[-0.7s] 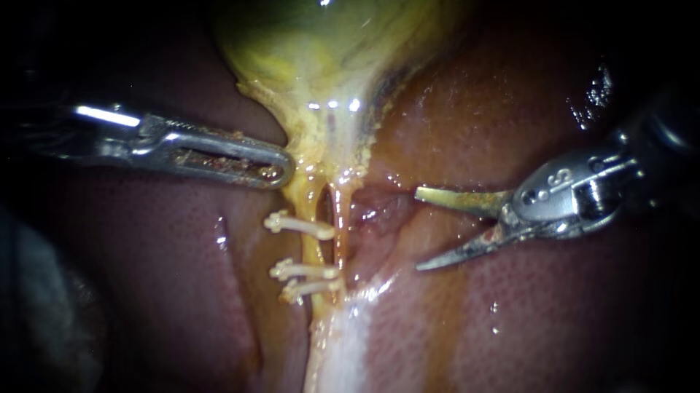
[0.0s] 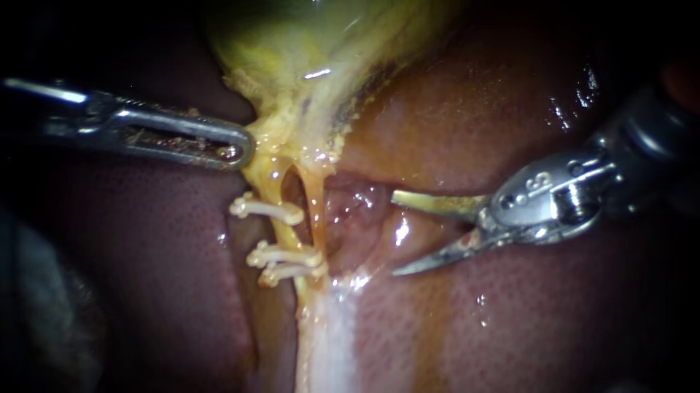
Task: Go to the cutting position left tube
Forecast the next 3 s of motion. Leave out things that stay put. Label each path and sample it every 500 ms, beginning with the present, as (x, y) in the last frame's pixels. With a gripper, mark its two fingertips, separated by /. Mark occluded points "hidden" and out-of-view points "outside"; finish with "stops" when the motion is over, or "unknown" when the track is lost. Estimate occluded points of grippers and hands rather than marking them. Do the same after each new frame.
yellow tube with white clips: (287, 233) (289, 235) (289, 235) (287, 235) (279, 234) (271, 233) (266, 233)
right gripper: (392, 196)/(392, 273) (322, 215)/(311, 286) (308, 218)/(296, 282) (299, 218)/(286, 275) (266, 231)/(251, 271) (233, 244)/(216, 267) (213, 252)/(195, 264)

